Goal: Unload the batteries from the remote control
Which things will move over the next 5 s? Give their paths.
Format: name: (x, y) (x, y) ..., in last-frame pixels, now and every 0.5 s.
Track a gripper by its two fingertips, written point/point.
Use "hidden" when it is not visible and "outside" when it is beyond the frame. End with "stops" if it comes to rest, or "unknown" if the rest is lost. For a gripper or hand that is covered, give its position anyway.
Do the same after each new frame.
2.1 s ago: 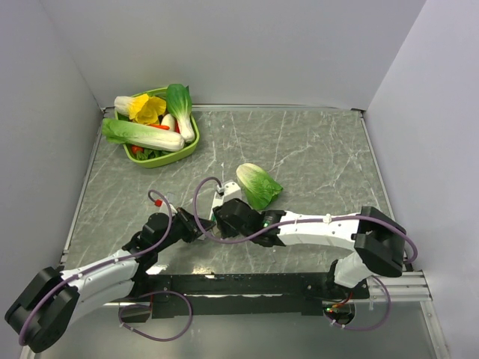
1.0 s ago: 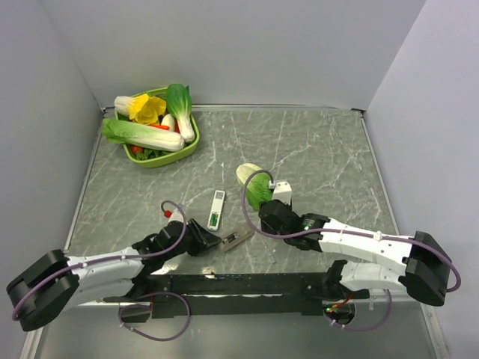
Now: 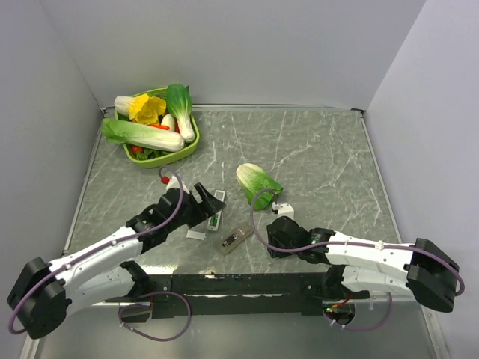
thin clear-handled screwdriver: hidden (250, 254) (248, 255) hidden hidden hidden hidden hidden (242, 223) (243, 219) (241, 216)
robot's left gripper: (208, 213)/(224, 204) (209, 212)/(225, 204) (208, 210)/(223, 201) (208, 213)/(223, 204) (216, 215)/(227, 208) (228, 218)/(236, 213) (238, 215)/(246, 211) (243, 213)/(243, 213) (234, 208)/(234, 208) (233, 199)/(233, 199) (231, 199)/(231, 199)
robot's right gripper: (268, 249)/(276, 247) (263, 252)/(272, 249) (249, 252)/(259, 252) (242, 255)/(252, 255) (258, 250)/(258, 250) (255, 238)/(255, 238) (253, 239)/(253, 239) (249, 237)/(249, 237) (248, 235)/(259, 229) (241, 227)/(248, 223) (239, 227)/(245, 223)

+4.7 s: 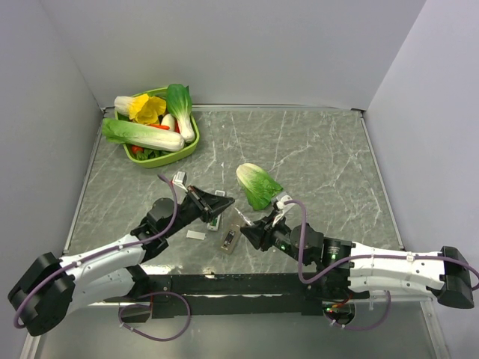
thin clear-handled screwdriver: (243, 218) (240, 215) (240, 215) (250, 208) hidden hidden hidden hidden hidden hidden hidden
robot's left gripper: (233, 198)/(233, 198) (230, 198)/(230, 198) (229, 200)/(229, 200) (221, 205)/(227, 193) (216, 228)/(225, 221) (211, 226)/(219, 219) (213, 231)/(218, 226) (213, 235)/(218, 231) (217, 240)/(221, 237) (218, 241)/(222, 238) (221, 239)/(224, 236)
robot's right gripper: (240, 228)/(245, 225) (241, 225)/(244, 222) (244, 220)/(244, 220) (256, 214)/(258, 213) (262, 230)/(263, 228) (252, 232)/(252, 229) (245, 234)/(244, 231) (240, 234)/(240, 231) (239, 234)/(238, 232) (240, 235)/(239, 232) (244, 238)/(244, 235)

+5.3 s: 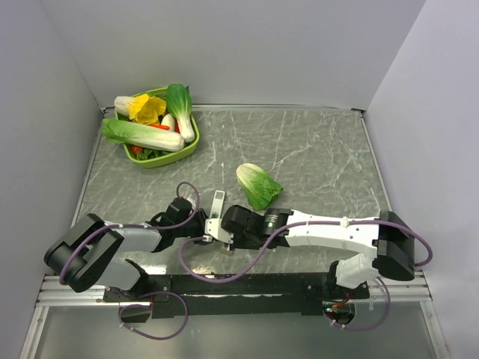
robot's left gripper: (222, 237)/(224, 235) (222, 236)/(224, 234) (222, 235)/(224, 234) (223, 234)/(225, 233) (223, 233)/(225, 231) (223, 232)/(225, 231) (223, 232)/(225, 231) (223, 232)/(226, 230) (220, 231)/(229, 226) (220, 231)/(223, 230) (223, 229)/(223, 229)

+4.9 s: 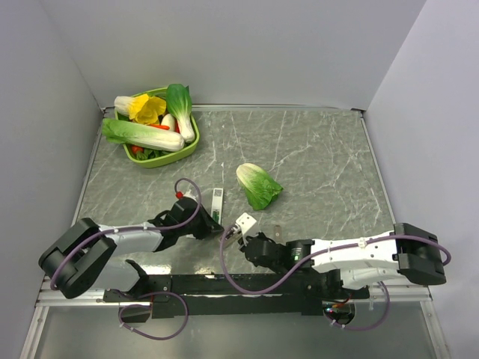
small dark battery: (231, 233) (227, 212) (224, 206) stops
robot's left gripper: (222, 229)/(223, 229) (225, 232)/(225, 232) (226, 233)/(228, 232) (226, 239)/(231, 236) (230, 240)/(233, 238) (230, 239)/(233, 238) (231, 239)/(233, 238) (231, 239)/(233, 238) (231, 239)/(233, 238) (226, 236)/(234, 232) (227, 232)/(235, 229)
robot's right gripper: (246, 246)/(248, 244) (252, 235)/(254, 233) (256, 235)/(258, 233) (258, 230)/(260, 228) (261, 234)/(261, 231) (258, 231)/(258, 228) (258, 231)/(257, 228) (255, 231)/(254, 229) (254, 232)/(253, 229) (252, 231)/(251, 229) (253, 236)/(252, 234)

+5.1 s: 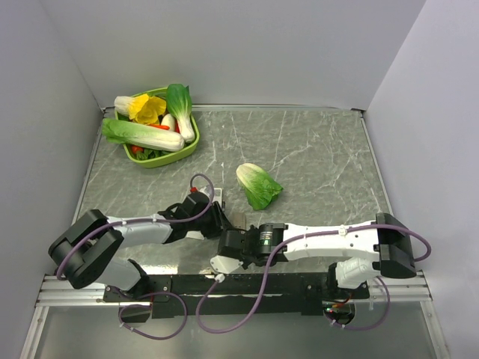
beige remote control: (239, 231) (239, 231) (239, 231) (240, 231) (240, 231) (240, 230) (240, 230) (240, 230) (240, 230) (241, 228) (249, 230)
robot's left gripper: (227, 232)/(234, 229) (230, 233)/(235, 231) (231, 233)/(234, 231) (232, 233)/(235, 231) (232, 232)/(235, 230) (232, 232)/(235, 230) (232, 232)/(234, 230) (232, 232)/(235, 230) (232, 231)/(235, 230) (233, 230)/(235, 229) (239, 228)/(239, 228)
robot's right gripper: (253, 236)/(251, 234) (248, 237)/(246, 235) (254, 238)/(252, 236) (257, 236)/(256, 233) (257, 237)/(257, 235) (257, 239)/(256, 237) (256, 242)/(256, 239) (255, 243)/(254, 240) (249, 244)/(248, 242) (255, 242)/(255, 239) (262, 235)/(263, 232)

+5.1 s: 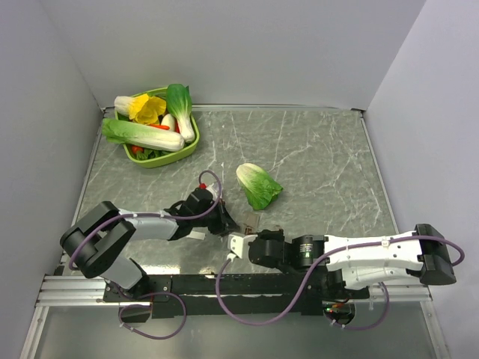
robot's left gripper: (239, 228)/(239, 228) (223, 203)/(236, 199) (200, 204)/(212, 198) (206, 206)/(214, 201) (208, 208)/(214, 204) (211, 208)/(216, 205) stops
robot's right gripper: (264, 234)/(264, 231) (263, 231)/(264, 229) (248, 225)/(248, 222) (231, 216)/(230, 213) (230, 212)/(228, 209) (228, 212)/(226, 210) (227, 216)/(225, 214) stops

